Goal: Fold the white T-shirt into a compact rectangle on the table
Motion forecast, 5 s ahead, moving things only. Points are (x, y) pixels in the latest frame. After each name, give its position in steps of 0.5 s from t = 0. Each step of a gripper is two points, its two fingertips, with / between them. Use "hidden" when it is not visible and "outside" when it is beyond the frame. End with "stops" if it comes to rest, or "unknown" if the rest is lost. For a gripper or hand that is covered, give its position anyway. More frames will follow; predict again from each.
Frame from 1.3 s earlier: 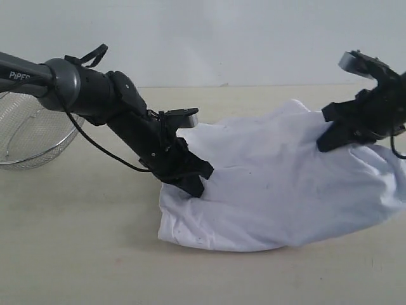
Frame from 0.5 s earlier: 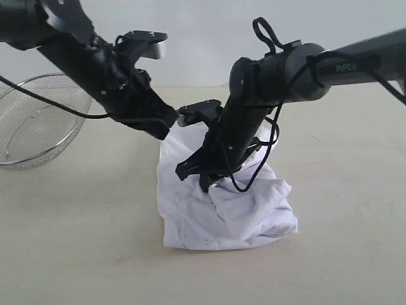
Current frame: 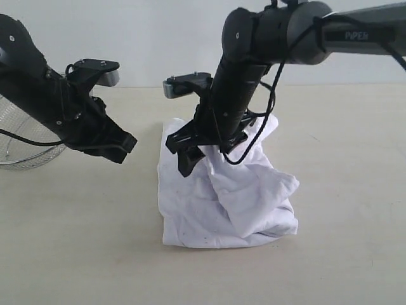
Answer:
white T-shirt: (221, 188) (221, 186) (220, 184) (220, 182) (220, 185) (219, 187) (217, 189) (214, 191) stops
robot's left gripper: (122, 157)/(124, 158) (124, 152)/(126, 152) (137, 153)/(139, 154) (135, 154)/(137, 155) (135, 155)/(137, 156) (136, 155)/(138, 156) (153, 154)/(155, 155) (145, 153)/(147, 154) (146, 149)/(148, 149) (165, 165)/(167, 165) (169, 162)/(171, 163)
robot's right gripper: (182, 170)/(213, 158) (180, 142)/(199, 135) (284, 125)/(285, 125) (290, 183)/(290, 182) (206, 212)/(206, 212) (222, 166)/(222, 166) (244, 148)/(245, 148) (176, 144)/(177, 144) (197, 137)/(197, 136) (226, 135)/(227, 135) (226, 136)/(227, 135)

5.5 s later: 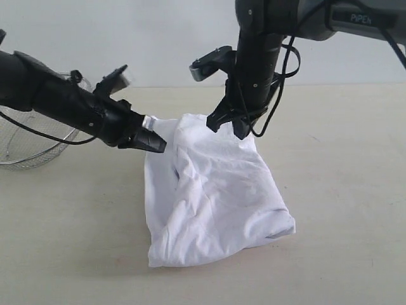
white T-shirt: (212, 191) (212, 191) (212, 191) (210, 187) (209, 187) (208, 189) (206, 185) (204, 180) (195, 178) (183, 179) (173, 181)
robot's left gripper: (164, 148)/(166, 148) (164, 152)/(176, 141) (175, 149)/(191, 139) (195, 127)/(196, 126) (180, 124)/(182, 123) (157, 126)/(158, 126) (171, 156)/(188, 147) (199, 125)/(201, 124) (162, 118)/(164, 117) (145, 146)/(147, 145) (134, 146)/(135, 145)
robot's right gripper: (241, 134)/(241, 134) (242, 132)/(242, 132) (241, 132)/(242, 132) (242, 135)/(243, 135) (253, 176)/(253, 175) (242, 158)/(242, 158) (241, 157)/(242, 156) (246, 157)/(246, 157) (247, 159)/(247, 159) (234, 163)/(235, 162) (221, 184)/(222, 184)

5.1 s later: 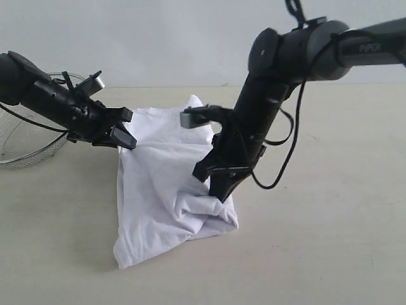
white T-shirt: (171, 181) (169, 180) (169, 176) (172, 182) (173, 184) (174, 184) (178, 183) (178, 183) (177, 182) (179, 179) (185, 173)
robot's left gripper: (134, 146)/(135, 145) (131, 130)/(133, 129) (112, 110)/(114, 110) (144, 165)/(150, 163) (162, 213)/(164, 213) (132, 229)/(134, 229) (148, 196)/(150, 196) (147, 237)/(149, 237) (142, 246)/(144, 247) (126, 241)/(128, 241) (101, 218)/(103, 218)
robot's right gripper: (211, 201)/(212, 201) (225, 217)/(225, 216) (227, 215)/(227, 215) (228, 215)/(228, 215) (230, 215)/(230, 215) (239, 211)/(240, 211) (270, 196)/(270, 196) (235, 173)/(235, 173) (217, 194)/(217, 194) (228, 193)/(229, 193) (243, 187)/(243, 187)

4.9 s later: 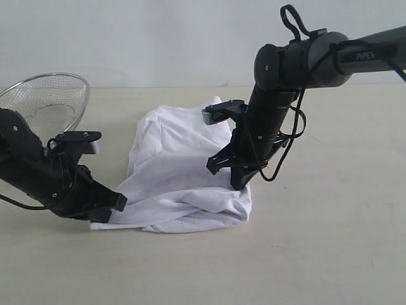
white T-shirt: (184, 173) (189, 177) (193, 178) (189, 176) (188, 175) (193, 176) (215, 177) (261, 170) (266, 170) stops
robot's left gripper: (102, 220)/(104, 220) (119, 127)/(121, 127) (176, 144)/(177, 144) (156, 125)/(158, 126) (160, 128)/(161, 128) (168, 155)/(170, 156) (198, 160)/(199, 160) (248, 151)/(249, 152) (206, 107)/(208, 107) (150, 106)/(152, 106) (91, 161)/(93, 161)
robot's right gripper: (243, 187)/(243, 187) (243, 142)/(244, 142) (207, 128)/(207, 128) (232, 112)/(232, 112) (214, 169)/(214, 169) (219, 197)/(220, 197) (249, 202)/(249, 202) (294, 183)/(294, 183) (367, 113)/(367, 113) (318, 143)/(318, 143) (310, 139)/(325, 144)

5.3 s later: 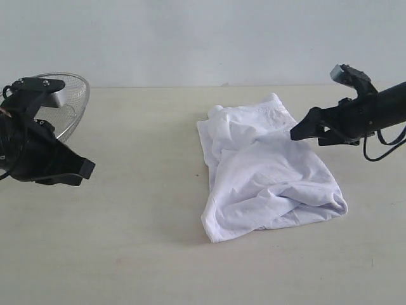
white T-shirt: (266, 170) (266, 170) (266, 170) (258, 171) (274, 151) (287, 136) stops
robot's left gripper: (79, 178)/(81, 179) (78, 176)/(80, 176) (78, 173)/(80, 174) (78, 173)/(80, 174) (71, 171)/(73, 172) (71, 171)/(73, 171) (71, 171)/(73, 171) (71, 168)/(73, 169) (71, 153)/(73, 153) (122, 140)/(124, 141) (71, 204)/(74, 205)
robot's right gripper: (290, 135)/(315, 141) (274, 134)/(302, 138) (279, 146)/(308, 149) (270, 157)/(272, 158) (291, 136)/(293, 136) (308, 120)/(310, 120) (307, 119)/(312, 120) (311, 86)/(339, 87) (342, 57)/(342, 57) (281, 94)/(281, 94) (134, 216)/(134, 216)

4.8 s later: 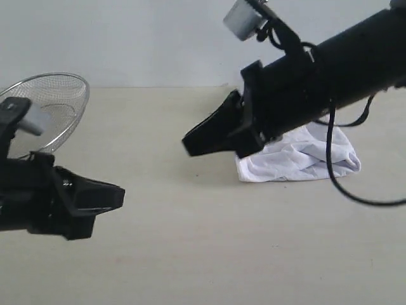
robot's left gripper: (121, 192)/(123, 193) (40, 188)/(43, 189) stops
robot's right gripper: (186, 142)/(186, 142) (132, 226)/(132, 225) (132, 223)/(133, 223) outside outside outside outside outside outside outside outside

